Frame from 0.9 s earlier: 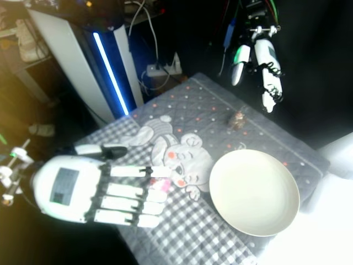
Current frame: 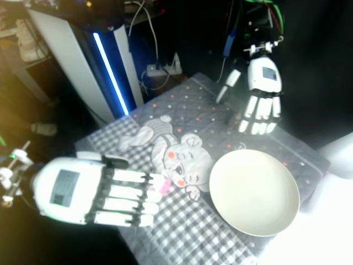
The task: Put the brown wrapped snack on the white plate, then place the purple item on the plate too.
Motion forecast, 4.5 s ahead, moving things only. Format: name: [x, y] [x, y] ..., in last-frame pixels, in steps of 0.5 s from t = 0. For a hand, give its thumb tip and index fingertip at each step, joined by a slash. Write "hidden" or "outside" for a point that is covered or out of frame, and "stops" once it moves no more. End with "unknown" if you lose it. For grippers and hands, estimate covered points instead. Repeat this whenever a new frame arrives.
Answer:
brown wrapped snack: [238, 120] [242, 120] [246, 120] [250, 147] [239, 169] [235, 168] stops
left robot hand: [128, 164]/[164, 179] [129, 165]/[164, 180] [129, 165]/[164, 181] [134, 166]/[168, 180] [146, 164]/[180, 173] [151, 167]/[181, 174] [157, 179]/[176, 189] [156, 181]/[173, 188] [187, 178]/[219, 186] [227, 173]/[278, 184]
right robot hand: [218, 102]/[241, 131] [230, 106]/[246, 131] [241, 111]/[252, 130] [246, 137]/[263, 155] [235, 138]/[260, 160] [220, 101]/[245, 124] [214, 82]/[237, 100] [215, 85]/[238, 103] [212, 85]/[233, 104] [208, 85]/[227, 105]

